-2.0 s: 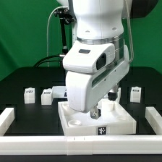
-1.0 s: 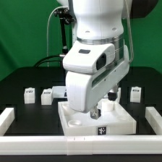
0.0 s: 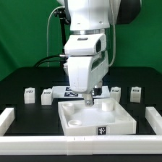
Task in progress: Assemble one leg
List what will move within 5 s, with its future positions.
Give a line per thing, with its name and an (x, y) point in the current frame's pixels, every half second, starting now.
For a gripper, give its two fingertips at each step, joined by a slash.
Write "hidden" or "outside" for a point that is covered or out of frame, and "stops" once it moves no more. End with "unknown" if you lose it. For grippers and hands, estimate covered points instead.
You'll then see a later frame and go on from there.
white square tabletop: (95, 117) (95, 117) (95, 117) (95, 117) (95, 117) (94, 116) (94, 116) (102, 119) (110, 122) (115, 122) (120, 123)
gripper: (90, 105)/(96, 96) (94, 102)/(91, 94) (88, 105)/(84, 96) (86, 110)/(81, 100) (89, 109)/(86, 103) (88, 106)/(87, 106) (88, 106)/(87, 106) (98, 108)/(98, 108) (110, 111)/(110, 111) (115, 113)/(115, 112) (116, 116)/(113, 109)

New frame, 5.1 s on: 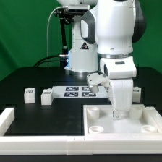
gripper: (117, 118)/(112, 108) (117, 118)/(112, 108) (116, 107)/(114, 99) (117, 98)/(117, 91) (112, 98)/(123, 91) (116, 92)/(137, 89) (126, 90)/(149, 90) (124, 90)/(146, 89) (121, 88)/(143, 89) (123, 87)/(144, 88) (127, 89)/(147, 90)

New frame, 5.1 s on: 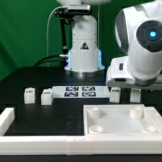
white table leg with tags: (136, 94) (136, 95) (137, 95) (138, 91) (139, 74) (141, 74) (145, 72) (151, 72) (152, 78) (152, 84) (152, 94)
gripper: (127, 90)/(148, 91) (129, 92)/(146, 92) (132, 92)/(141, 92) (132, 91)/(141, 91) (134, 71)/(144, 71) (139, 75)/(149, 75) (136, 72)/(146, 72) (149, 70)/(160, 68) (152, 80)/outside (153, 86)/outside (138, 96)/(151, 95)

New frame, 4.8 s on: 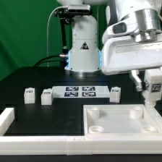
white square tabletop: (121, 123) (121, 123) (121, 123) (119, 123) (118, 123) (116, 123) stops
white table leg with tags: (153, 88) (150, 103) (150, 108) (149, 110) (148, 113) (146, 114) (146, 114) (146, 114) (146, 114) (146, 114) (145, 114)
gripper: (145, 90)/(157, 88) (139, 106)/(153, 105) (141, 109)/(154, 108) (142, 115)/(155, 113) (137, 117)/(150, 116) (130, 119)/(157, 116) (129, 119)/(158, 116) (128, 110)/(158, 107) (130, 110)/(160, 104) (130, 114)/(160, 108) (137, 113)/(151, 111)

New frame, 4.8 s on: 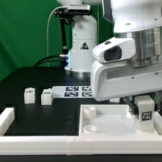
white square tabletop: (116, 123) (116, 123) (120, 123) (121, 123) stops
white table leg with tags: (145, 114) (145, 114) (145, 114) (149, 115) (151, 115) stops
gripper: (138, 113)/(151, 111) (138, 113)/(152, 111) (140, 110)/(152, 113) (148, 109)/(154, 114) (143, 108)/(161, 116) (137, 110)/outside (135, 114)/outside (143, 112)/(158, 111) (144, 111)/(157, 113) (148, 110)/(155, 115) (142, 109)/outside

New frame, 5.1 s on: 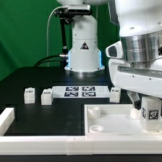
gripper: (140, 109)/outside (139, 113)/outside (139, 115)/outside (144, 114)/(158, 113) (141, 112)/(153, 115) (143, 111)/(150, 116) (140, 110)/outside (140, 114)/outside (144, 115)/outside (145, 114)/(159, 114) (145, 113)/(155, 117)

